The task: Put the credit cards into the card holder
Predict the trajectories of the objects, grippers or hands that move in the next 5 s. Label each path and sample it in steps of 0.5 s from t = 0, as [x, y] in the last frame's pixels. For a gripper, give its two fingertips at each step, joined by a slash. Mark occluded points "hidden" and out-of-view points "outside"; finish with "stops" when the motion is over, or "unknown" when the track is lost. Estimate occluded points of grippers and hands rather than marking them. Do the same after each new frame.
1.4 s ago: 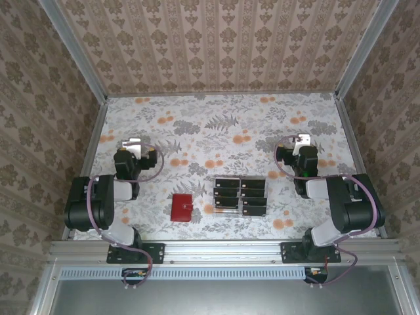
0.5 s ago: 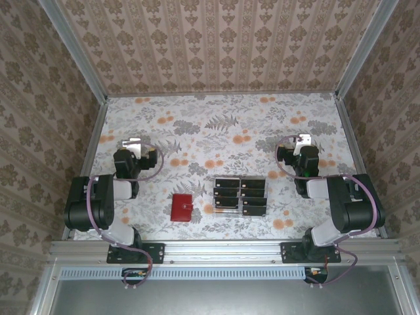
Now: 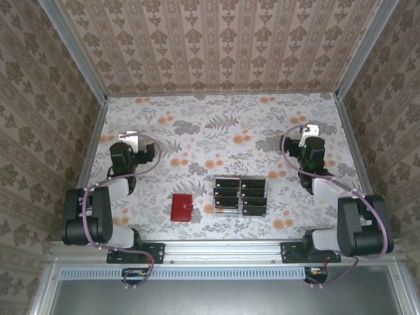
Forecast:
clear rack of black cards: [240, 197] [240, 197] [240, 197] [240, 197] [242, 193] [244, 188] [263, 172] [267, 168] stops
robot's left gripper: [126, 143]/[149, 143] [135, 137]/[159, 135] [166, 185]/[189, 187] [173, 184]/[196, 185] [178, 185]/[201, 186] [189, 183]/[212, 184] [210, 166]/[232, 168] [211, 161]/[233, 162] [163, 161]/[186, 155] [127, 177]/[147, 163] [127, 185]/[145, 169]
robot's right gripper: [287, 136]/[310, 138] [272, 143]/[294, 148] [262, 193]/[283, 195] [259, 198]/[279, 201] [257, 195]/[276, 199] [261, 188]/[278, 192] [279, 172]/[294, 181] [280, 162]/[301, 173] [241, 168]/[259, 171] [186, 199]/[201, 193] [181, 206]/[193, 202]

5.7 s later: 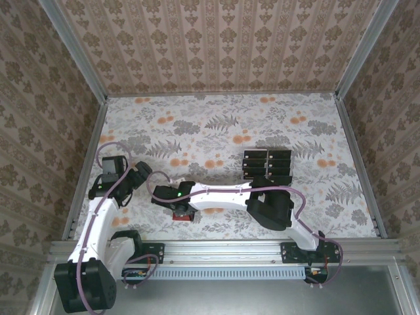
red card holder wallet: [184, 207] [194, 199] [201, 190] [196, 180] [191, 177] [191, 177] [197, 182] [203, 186] stops
robot's left gripper: [129, 186]/[146, 170] [131, 186]/[148, 170] [153, 185]/[169, 173] [171, 180]/[186, 169] [174, 174]/[186, 161] [180, 169]/[187, 162] [182, 168]/[183, 167] [173, 179]/[184, 170] [173, 181]/[187, 174] [178, 182]/[193, 175] [181, 180]/[196, 173]
robot's right gripper: [185, 205]/[191, 203] [197, 197]/[197, 197] [203, 187]/[204, 187] [200, 178]/[200, 178] [195, 174]/[195, 174] [192, 172]/[193, 172] [205, 174]/[206, 174] [208, 175]/[208, 175] [205, 172]/[206, 172] stops

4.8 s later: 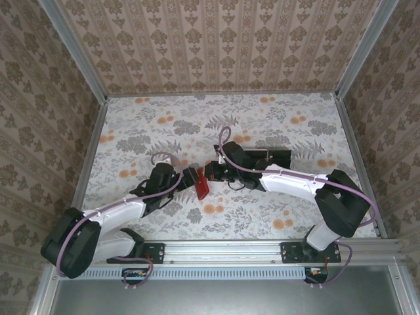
robot's left gripper: [180, 180]/[195, 173] [183, 177]/[198, 171] [185, 178]/[200, 171] [183, 177]/[197, 170] [178, 178]/[194, 171] [179, 180]/[194, 173] [178, 183]/[192, 176] [175, 184]/[190, 177] [175, 184]/[189, 176] [172, 183]/[187, 175] [173, 182]/[184, 176]
robot's right gripper: [205, 171]/[205, 172] [204, 172]/[205, 172] [204, 171]/[204, 171] [207, 174]/[207, 174] [206, 172]/[206, 172] [204, 172]/[204, 172] [205, 172]/[205, 172] [210, 181]/[217, 182] [203, 180]/[209, 180] [210, 188]/[210, 188] [211, 189]/[212, 189]

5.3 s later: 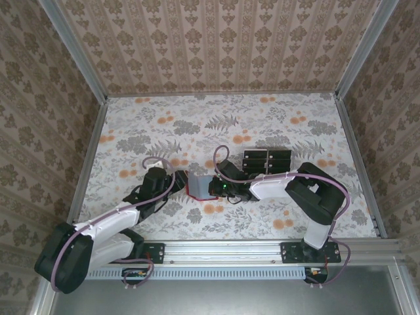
red card holder wallet: [201, 186] [203, 187] [203, 187] [203, 187] [203, 187] [207, 187] [210, 188] [208, 187] [204, 186] stops
robot's left gripper: [175, 179]/[184, 174] [175, 180]/[188, 173] [179, 175]/[190, 170] [183, 173]/[187, 171] [187, 171]/[187, 171] [196, 172]/[196, 172] [196, 171]/[196, 171] [195, 171]/[195, 171] [189, 169]/[189, 169] [205, 169]/[205, 169] [197, 168]/[198, 168]
robot's right gripper: [211, 188]/[211, 188] [210, 188]/[210, 188] [210, 188]/[210, 188] [210, 188]/[210, 188] [209, 187]/[209, 188] [209, 187]/[209, 188] [214, 186]/[224, 187] [202, 184]/[216, 185] [216, 186]/[226, 187] [219, 184]/[220, 184] [219, 184]/[219, 184]

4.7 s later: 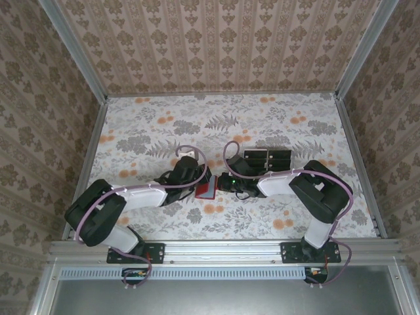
red card holder wallet: [205, 186] [201, 187] [199, 188] stops
robot's left gripper: [209, 170]/[209, 170] [185, 171]/[185, 171] [173, 182]/[181, 180] [170, 176]/[187, 174] [164, 196]/[178, 194] [163, 196]/[175, 194] [163, 193]/[175, 191] [163, 193]/[175, 191] [163, 193]/[175, 191] [162, 191]/[176, 187] [171, 193]/[186, 191]
robot's right gripper: [218, 184]/[219, 184] [219, 184]/[219, 184] [219, 184]/[219, 184] [217, 181]/[225, 183] [206, 174]/[215, 175] [203, 183]/[212, 184] [203, 183]/[212, 183] [200, 182]/[209, 181] [196, 184]/[205, 184] [191, 183]/[201, 185] [190, 182]/[200, 185]

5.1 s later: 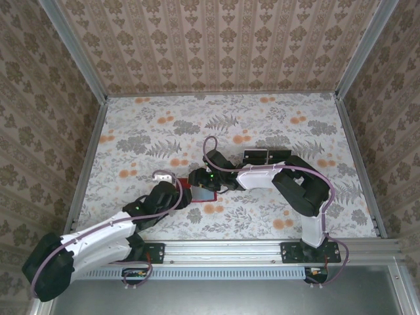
robot's right gripper: [190, 182]/[200, 185] [189, 181]/[199, 185] [188, 181]/[199, 185] [192, 180]/[203, 184] [194, 179]/[205, 184] [190, 181]/[201, 185] [188, 182]/[199, 186] [192, 172]/[203, 176] [195, 177]/[206, 181] [193, 180]/[204, 183] [186, 178]/[197, 181]

